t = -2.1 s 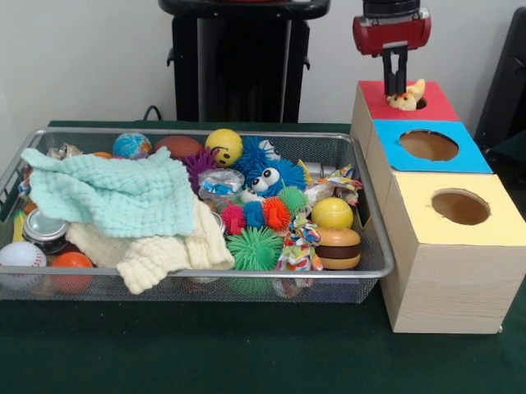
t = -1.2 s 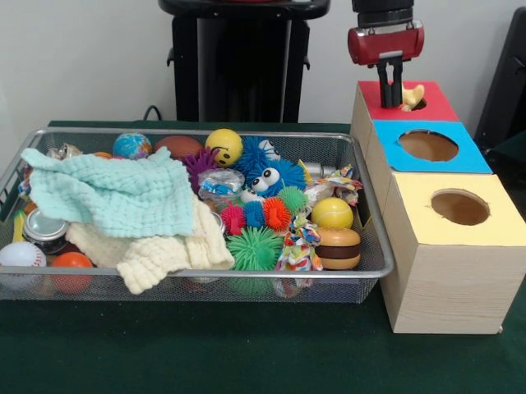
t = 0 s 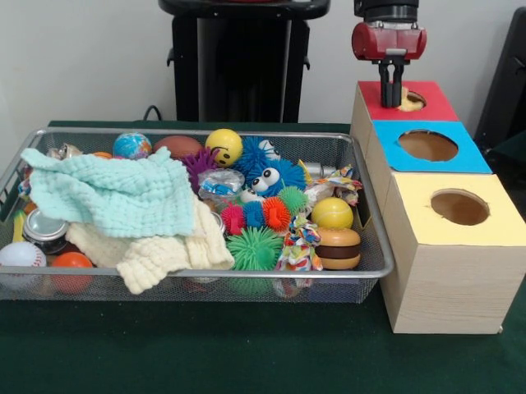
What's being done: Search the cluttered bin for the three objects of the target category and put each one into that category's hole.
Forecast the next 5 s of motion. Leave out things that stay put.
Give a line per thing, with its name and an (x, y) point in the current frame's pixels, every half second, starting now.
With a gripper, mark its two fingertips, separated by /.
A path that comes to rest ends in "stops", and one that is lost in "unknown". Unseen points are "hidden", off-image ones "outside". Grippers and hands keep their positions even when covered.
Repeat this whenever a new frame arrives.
gripper: (388, 104)/(388, 104) (387, 105)/(387, 105) (387, 105)/(387, 105) (357, 97)/(357, 97) (338, 92)/(338, 92) (313, 104)/(313, 104) (275, 110)/(275, 110) (212, 122)/(212, 122) (186, 135)/(166, 133) (183, 138)/(147, 136) (183, 159)/(147, 157)

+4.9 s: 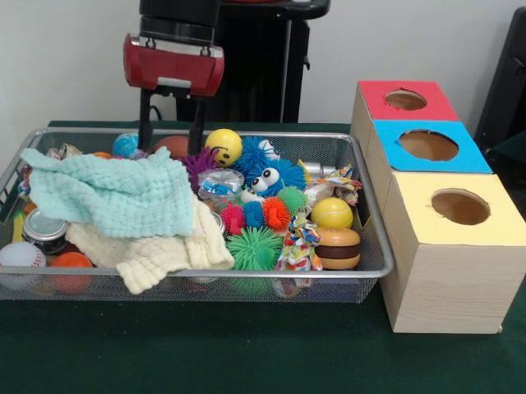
gripper: (182, 150)/(146, 147) (181, 189)/(146, 187) (155, 205)/(119, 204) (148, 220)/(113, 219) (174, 222)/(142, 223) (194, 187)/(164, 188) (187, 176)/(158, 177) (156, 202)/(125, 202) (172, 213)/(142, 214) (183, 216)/(154, 217) (177, 222)/(147, 223)

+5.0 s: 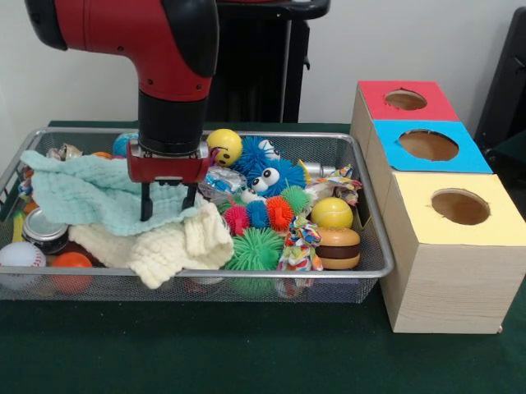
mint green cloth: (114, 194) (105, 192) (119, 194) (170, 187) (228, 178) (256, 178) (262, 179) stops
cream cloth: (158, 237) (150, 232) (169, 231) (210, 226) (272, 210) (312, 205) (326, 207) stops
gripper: (177, 222)/(148, 223) (149, 218)/(149, 218) (177, 213)/(177, 213) (230, 193)/(230, 193) (296, 164)/(296, 164) (333, 145)/(333, 145) (355, 140)/(325, 149) (330, 150)/(301, 158) (295, 140)/(263, 146) (251, 98)/(216, 100) (192, 58)/(154, 56)

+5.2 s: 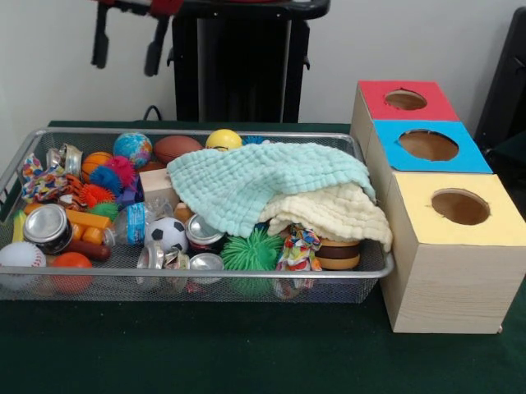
gripper: (141, 72)/(102, 66) (90, 110)/(55, 104) (92, 115)/(60, 110) (102, 128)/(72, 124) (97, 156)/(67, 153) (93, 166)/(63, 164) (85, 167)/(55, 165) (77, 171)/(47, 168) (81, 187)/(51, 185) (88, 202)/(59, 201) (84, 209)/(56, 208)

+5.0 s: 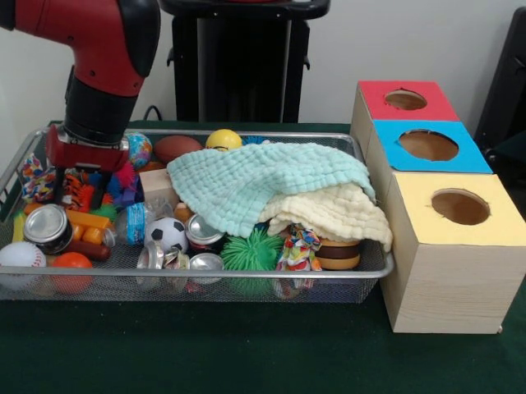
gripper: (84, 209)/(56, 208) (79, 209)/(51, 207) (74, 205)/(45, 203) (74, 205)/(45, 204) (67, 205)/(38, 202) (66, 209)/(37, 206) (66, 215)/(36, 212) (43, 212)/(43, 212) (50, 210)/(50, 210) (92, 206)/(92, 206) (130, 198)/(130, 198)

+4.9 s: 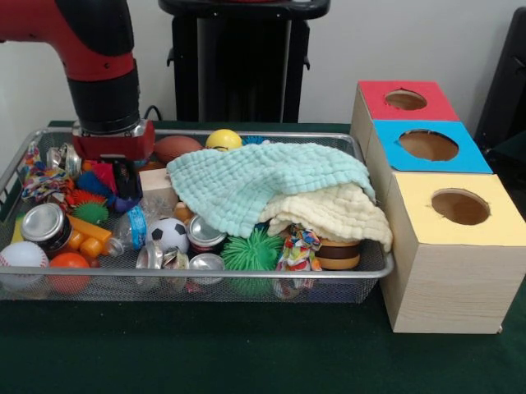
gripper: (128, 199)/(128, 199) (139, 193)/(139, 193) (139, 193)/(139, 193) (130, 191)/(130, 191) (120, 179)/(120, 179) (110, 176)/(110, 176) (113, 177)/(84, 177) (97, 183)/(69, 183) (79, 186)/(52, 186) (69, 186)/(43, 186) (64, 179)/(39, 179)

